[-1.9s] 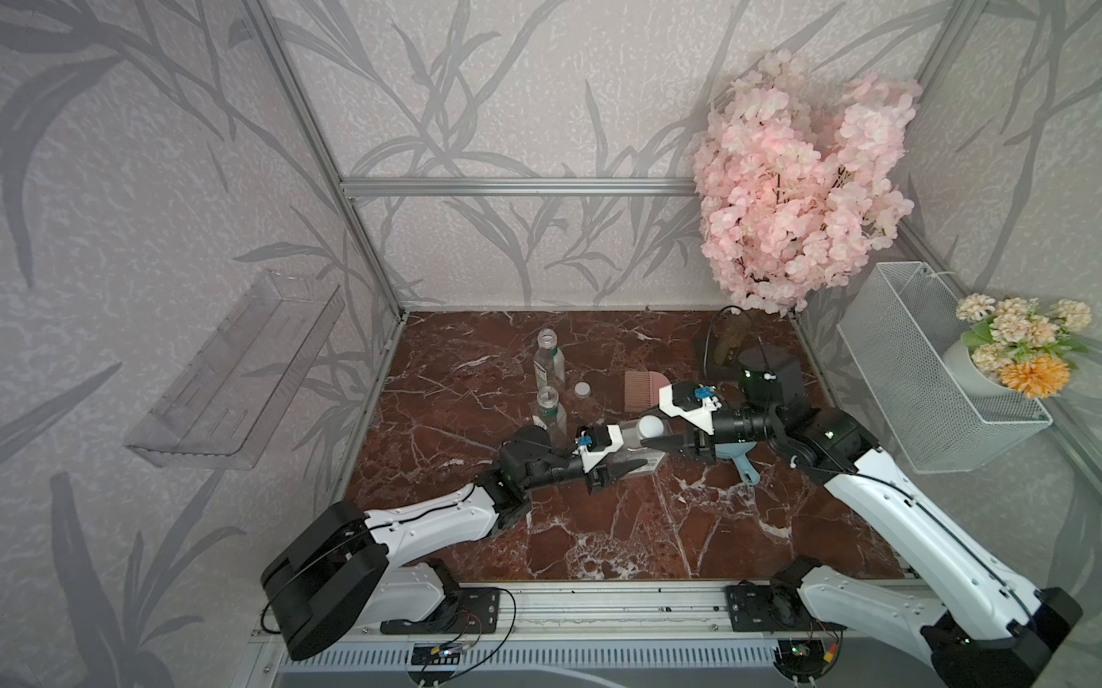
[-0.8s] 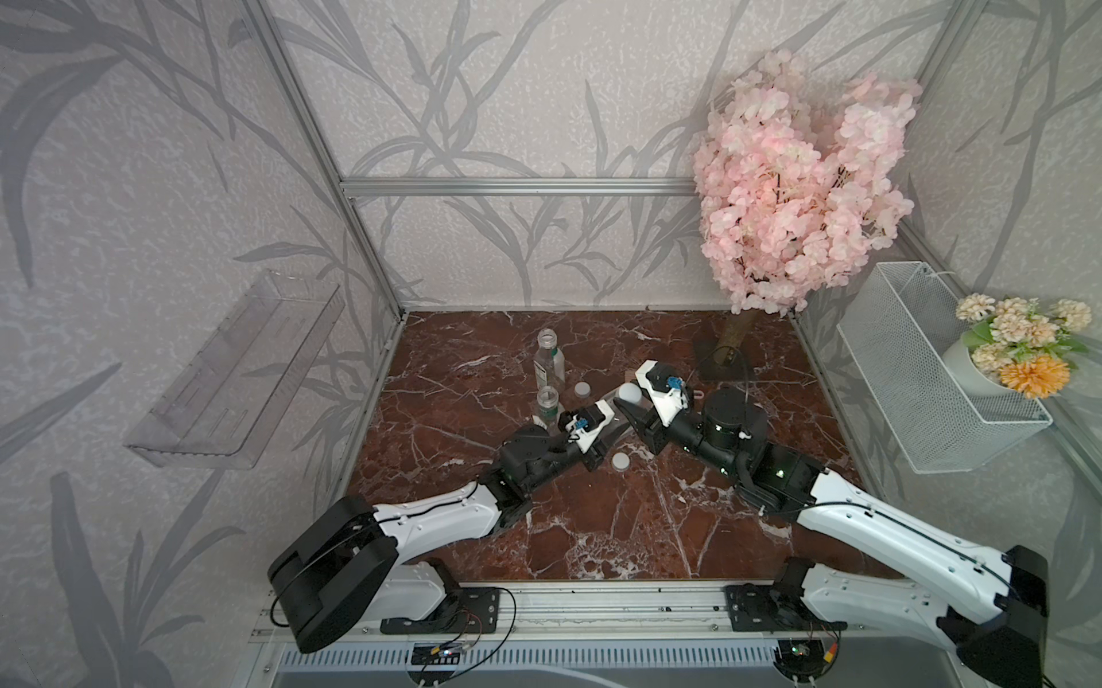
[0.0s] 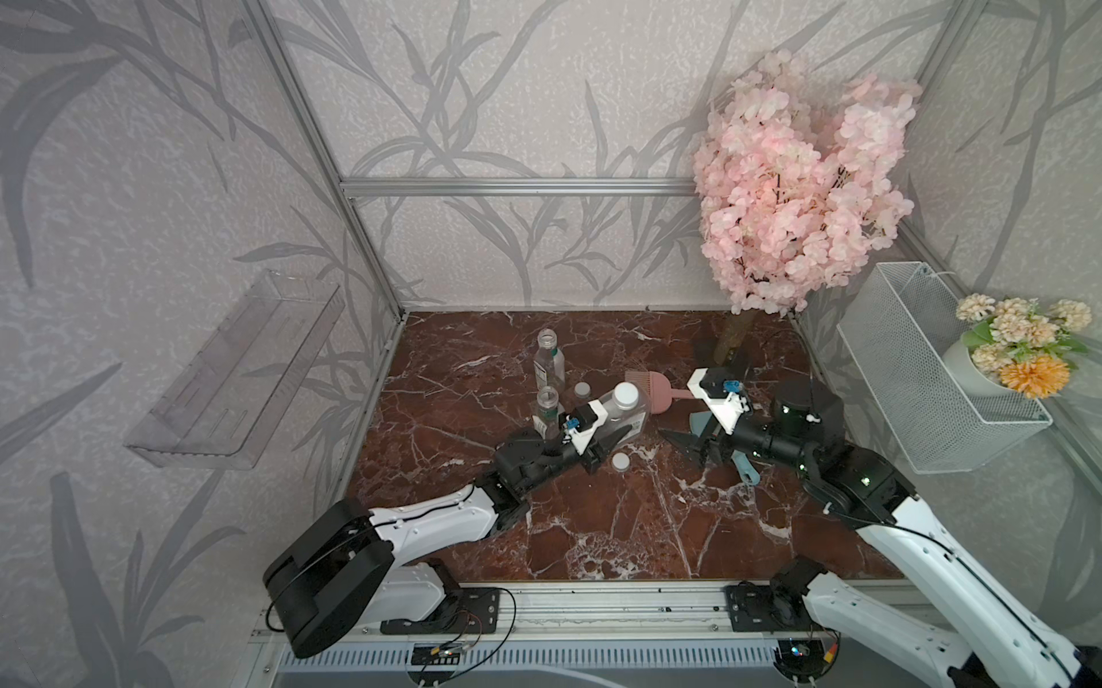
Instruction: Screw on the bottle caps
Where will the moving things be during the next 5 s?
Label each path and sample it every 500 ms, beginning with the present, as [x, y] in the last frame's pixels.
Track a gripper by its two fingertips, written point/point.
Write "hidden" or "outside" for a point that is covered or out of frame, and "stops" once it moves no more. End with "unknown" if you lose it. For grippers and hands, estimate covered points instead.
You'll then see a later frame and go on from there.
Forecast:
clear square bottle with white label: [616, 418] [634, 449] [635, 449] [635, 449] [628, 434] [620, 423] [617, 422] [610, 418] [609, 422] [615, 433] [621, 444]
white bottle cap: [625, 394] [646, 427] [647, 428] [647, 427] [641, 413] [634, 402] [631, 402] [620, 394] [616, 398] [623, 409] [629, 420]
left gripper: [632, 428]/[610, 411] [644, 463]/[634, 437] [646, 463]/[635, 437] [646, 463]/[635, 437] [640, 446]/[624, 425] [633, 433]/[613, 416] [631, 433]/[611, 416] [623, 427]/[600, 412] [621, 432]/[600, 416] [627, 445]/[610, 425] [633, 458]/[621, 435]
right gripper: [658, 432]/[685, 389] [642, 445]/[646, 390] [642, 440]/[646, 413] [641, 440]/[646, 413] [630, 423]/[643, 400] [620, 407]/[638, 390] [619, 405]/[637, 388] [642, 417]/[662, 383] [652, 434]/[666, 388] [644, 442]/[652, 399] [637, 449]/[638, 410]

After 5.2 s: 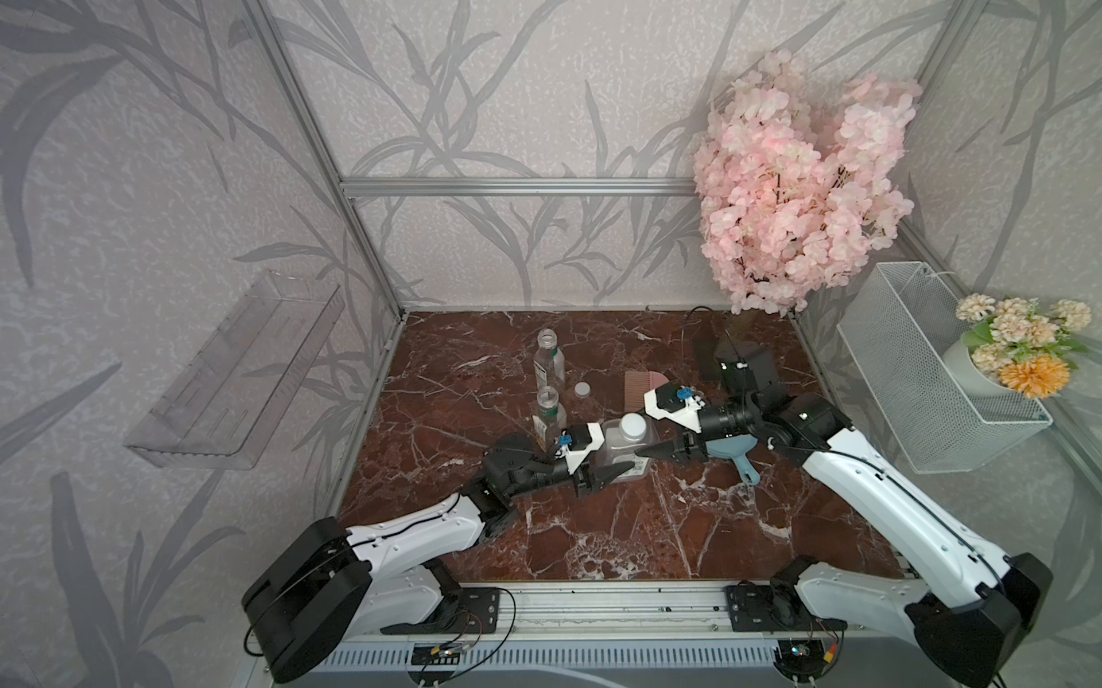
clear square bottle with white label: [623, 449] [634, 411] [619, 357] [610, 342] stops
white bottle cap: [632, 425] [641, 380] [623, 332] [612, 319] stops
clear bottle with yellow label: [549, 421] [549, 421] [549, 421] [549, 421] [549, 421] [549, 421] [549, 421] [550, 421] [574, 417] [630, 409] [646, 476]
left gripper: [635, 463]/[625, 439] [622, 458]/[582, 423] [572, 417]/[530, 407] [549, 398]/[505, 400] [530, 391]/[485, 395] [511, 390]/[465, 395] [511, 400]/[465, 404] [511, 407]/[464, 410] [527, 415]/[483, 410] [572, 433]/[532, 408] [628, 499]/[615, 440]
right gripper: [634, 452]/[632, 415] [637, 408]/[644, 384] [616, 356]/[630, 339] [605, 343]/[622, 328] [602, 347]/[620, 332] [590, 360]/[612, 340] [557, 396]/[577, 374] [537, 415]/[555, 395] [562, 405]/[580, 393] [625, 396]/[646, 384] [641, 461]/[653, 440]

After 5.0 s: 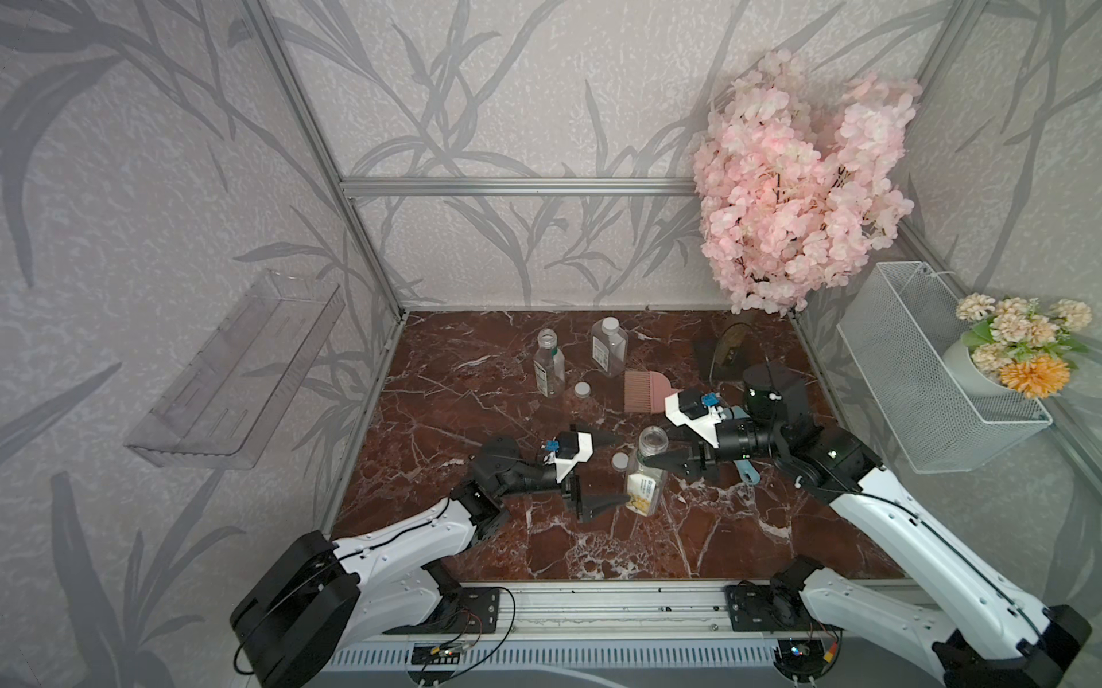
clear bottle with yellow label: [646, 476] [634, 476] [634, 478] [619, 460] [581, 431] [571, 424] [570, 423] [570, 423] [577, 425] [606, 447] [622, 449]
white bottle cap: [620, 461] [620, 461] hidden hidden [620, 461] [620, 461] hidden hidden [630, 452] [665, 401] [646, 402]
left gripper: [628, 499]/[615, 440] [642, 513]/[632, 461] [647, 497]/[639, 471] [634, 474]/[623, 451] [599, 441]/[577, 424] [590, 431]/[565, 417] [589, 430]/[565, 416] [589, 430]/[565, 416] [592, 433]/[570, 418] [620, 456]/[601, 439] [638, 455]/[619, 438]
right gripper: [641, 461]/[653, 440] [628, 466]/[642, 442] [628, 466]/[642, 442] [641, 449]/[654, 406] [625, 454]/[641, 436] [614, 462]/[632, 451] [612, 467]/[628, 455] [613, 468]/[627, 456] [623, 458]/[637, 445] [654, 408]/[672, 392] [638, 411]/[654, 394]

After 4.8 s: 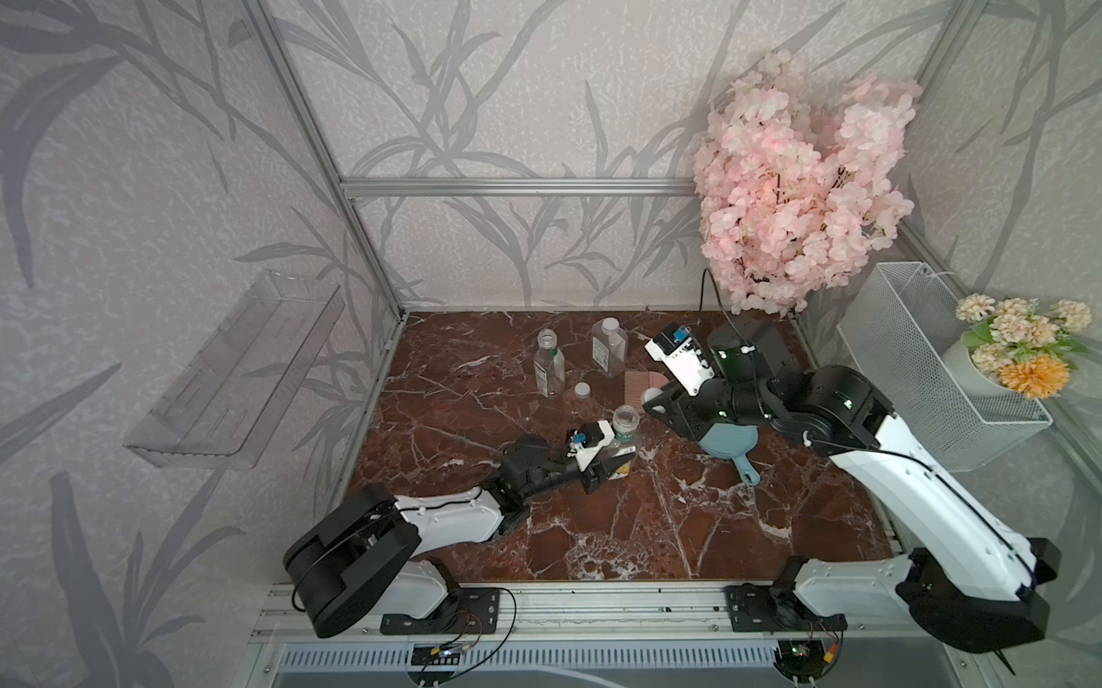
white bottle cap: [653, 399] [637, 408] [632, 415] [633, 416] stops
right gripper: [644, 408]/[659, 390] [628, 416]/[646, 399] [623, 425]/[641, 406] [624, 427]/[641, 408] [625, 428]/[642, 409] [626, 428]/[644, 409] [627, 428]/[644, 411] [627, 430]/[644, 411] [625, 432]/[644, 413] [625, 432]/[644, 413] [619, 421]/[644, 412]

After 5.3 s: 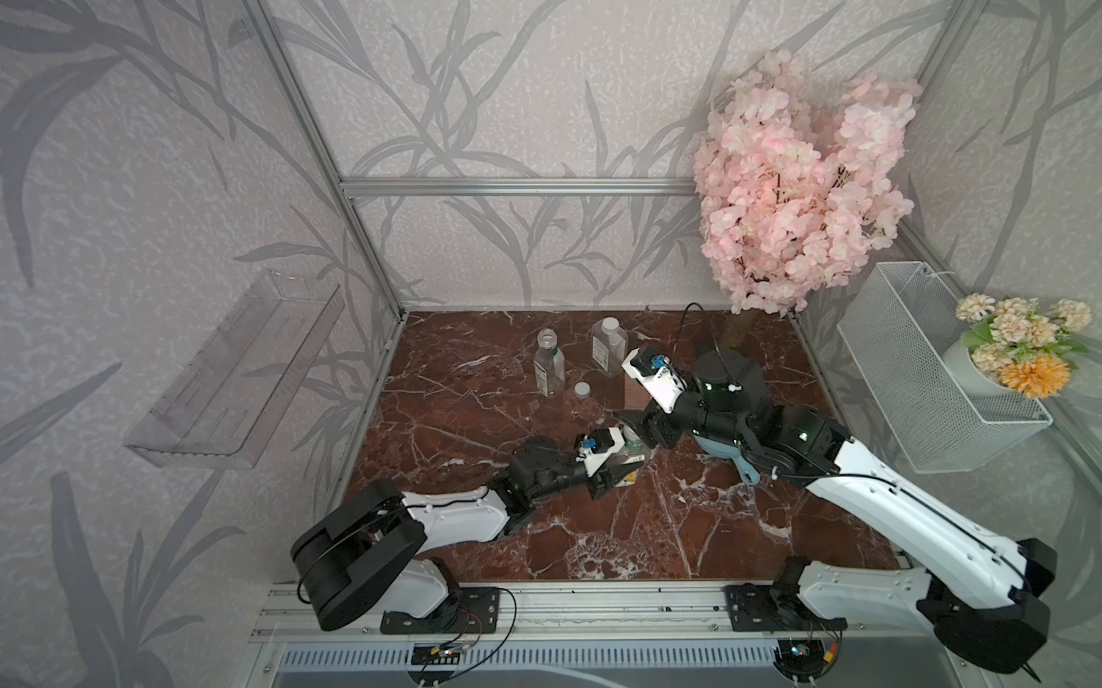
right gripper: [616, 415]/[644, 411] [618, 403]/[644, 395] [621, 402]/[646, 391] [625, 405]/[652, 381] [646, 409]/[662, 374] [638, 435]/[639, 394] [634, 440]/[636, 400] [634, 437]/[635, 406] stops

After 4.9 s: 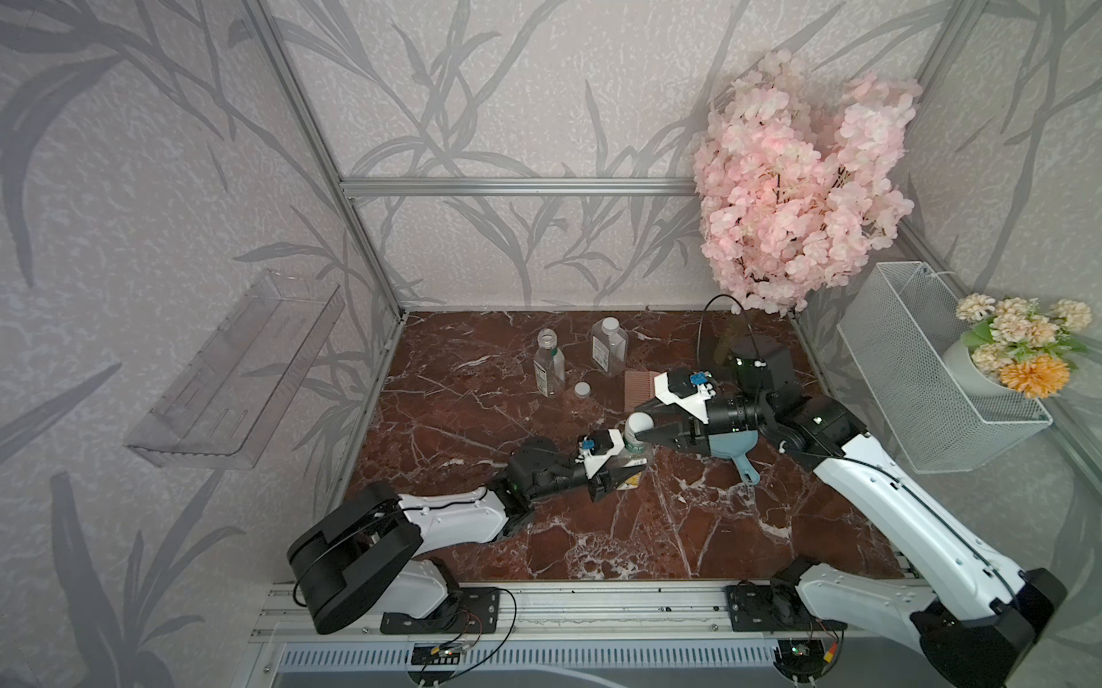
right gripper: [634, 437]/[637, 409] [634, 437]/[637, 409] [634, 437]/[637, 409] [635, 437]/[638, 409] [635, 437]/[639, 409] [636, 434]/[639, 400] [637, 430]/[640, 383] [631, 417]/[642, 369] [625, 410]/[640, 368] [622, 412]/[635, 374] [625, 417]/[637, 379]

